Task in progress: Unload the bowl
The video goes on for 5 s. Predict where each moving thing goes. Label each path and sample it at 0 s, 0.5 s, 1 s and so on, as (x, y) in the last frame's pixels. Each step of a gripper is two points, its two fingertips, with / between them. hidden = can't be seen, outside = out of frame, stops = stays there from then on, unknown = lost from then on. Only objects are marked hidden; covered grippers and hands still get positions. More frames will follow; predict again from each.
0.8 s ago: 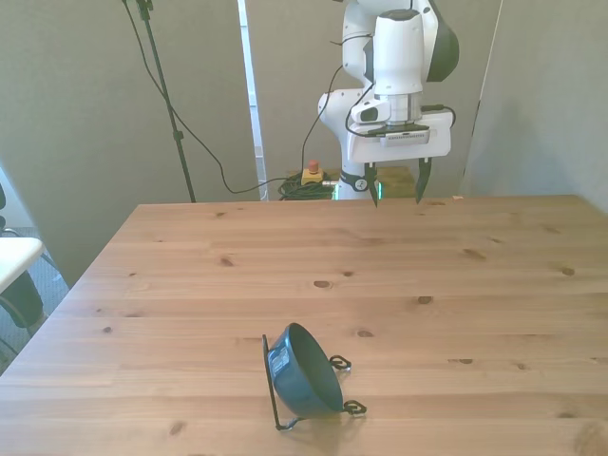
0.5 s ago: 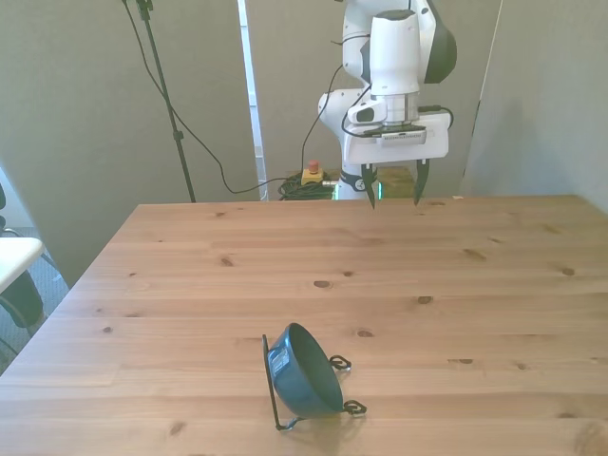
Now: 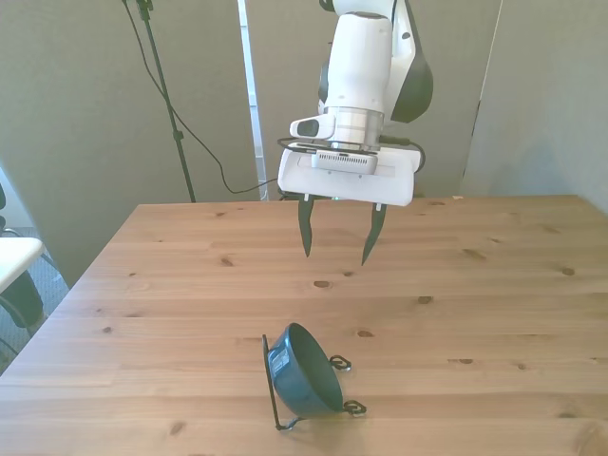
blue bowl: (305, 372) (305, 372) (305, 372) (305, 372) (305, 372) (307, 372) (318, 366) (355, 338) (404, 285) (388, 268) (372, 293)
gripper: (309, 252)/(359, 260) (267, 286)/(319, 311) (257, 313)/(306, 347) (262, 326)/(310, 361) (273, 329)/(308, 356) (277, 337)/(293, 350) (281, 341)/(282, 342) (328, 320)/(329, 320) (368, 273)/(368, 273) (348, 272)/(348, 272) (338, 295)/(338, 295)

